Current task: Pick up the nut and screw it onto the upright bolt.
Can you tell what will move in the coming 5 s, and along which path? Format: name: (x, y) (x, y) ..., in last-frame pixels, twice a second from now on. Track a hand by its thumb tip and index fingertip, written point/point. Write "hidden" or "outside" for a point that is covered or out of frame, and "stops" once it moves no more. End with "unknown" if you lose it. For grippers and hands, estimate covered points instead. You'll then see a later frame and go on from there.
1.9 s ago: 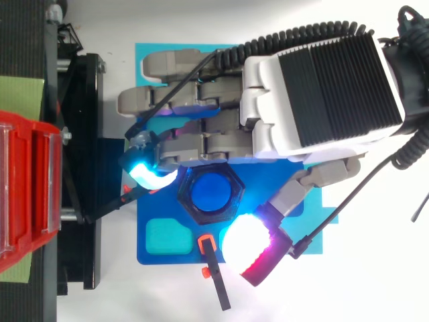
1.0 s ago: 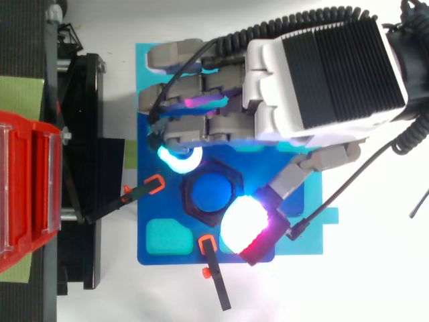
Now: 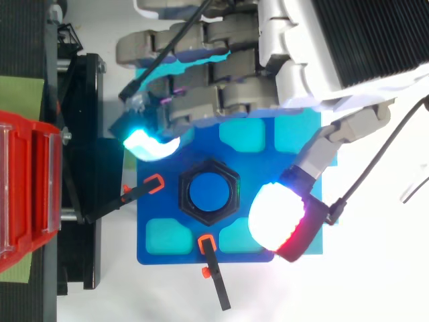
five-fingered robot hand: (269, 219)/(151, 148) (263, 248)/(150, 187) (262, 252)/(154, 194) (260, 252)/(152, 194) (258, 251)/(152, 193) (259, 247)/(157, 189) (261, 234)/(172, 177) (263, 217)/(191, 161) (266, 205)/(192, 148) (271, 201)/(166, 141) (249, 218)/(155, 167)

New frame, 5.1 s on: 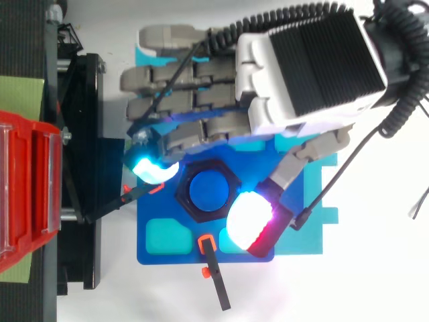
five-fingered robot hand: (244, 221)/(156, 173) (245, 232)/(161, 185) (250, 211)/(181, 165) (255, 187)/(203, 143) (261, 177)/(175, 125) (251, 198)/(146, 142) (239, 225)/(155, 173) (239, 239)/(162, 189) (241, 234)/(170, 183) (249, 222)/(182, 169) (248, 229)/(148, 171)

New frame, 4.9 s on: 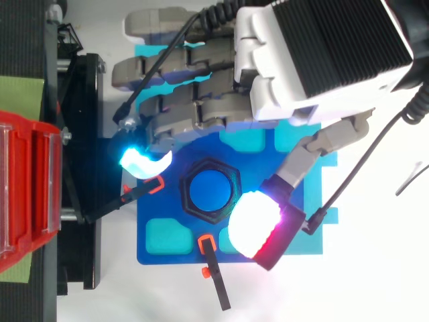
five-fingered robot hand: (249, 225)/(146, 166) (245, 246)/(157, 190) (246, 241)/(168, 188) (249, 214)/(180, 165) (255, 191)/(204, 144) (259, 191)/(188, 134) (254, 218)/(166, 160) (242, 253)/(157, 193) (240, 261)/(158, 199) (241, 244)/(167, 185) (245, 219)/(180, 162)

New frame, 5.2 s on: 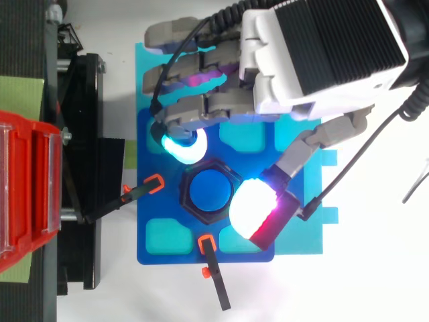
five-fingered robot hand: (247, 209)/(186, 152) (245, 229)/(173, 173) (242, 250)/(160, 194) (240, 261)/(152, 206) (238, 258)/(152, 204) (237, 255)/(152, 203) (236, 250)/(153, 198) (236, 241)/(157, 189) (239, 226)/(168, 173) (241, 212)/(180, 156) (246, 202)/(184, 143)

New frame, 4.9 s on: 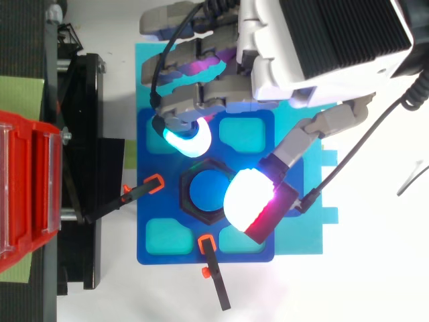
five-fingered robot hand: (243, 200)/(190, 144) (257, 211)/(159, 142) (235, 256)/(142, 190) (237, 268)/(148, 205) (238, 262)/(150, 201) (239, 254)/(154, 194) (241, 247)/(161, 189) (245, 226)/(175, 170) (254, 207)/(187, 150) (258, 207)/(183, 150) (243, 237)/(154, 187)

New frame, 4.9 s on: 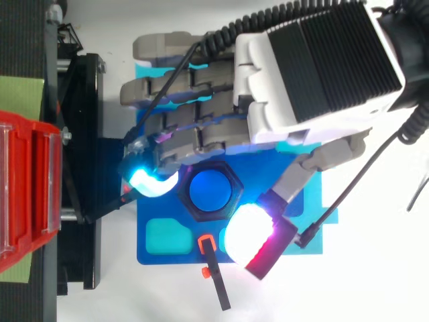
five-fingered robot hand: (244, 235)/(154, 185) (241, 246)/(153, 196) (240, 235)/(152, 187) (240, 225)/(159, 179) (240, 215)/(168, 170) (241, 207)/(176, 162) (243, 212)/(170, 154) (238, 229)/(146, 172) (232, 274)/(149, 221) (231, 266)/(148, 213) (233, 258)/(157, 206)

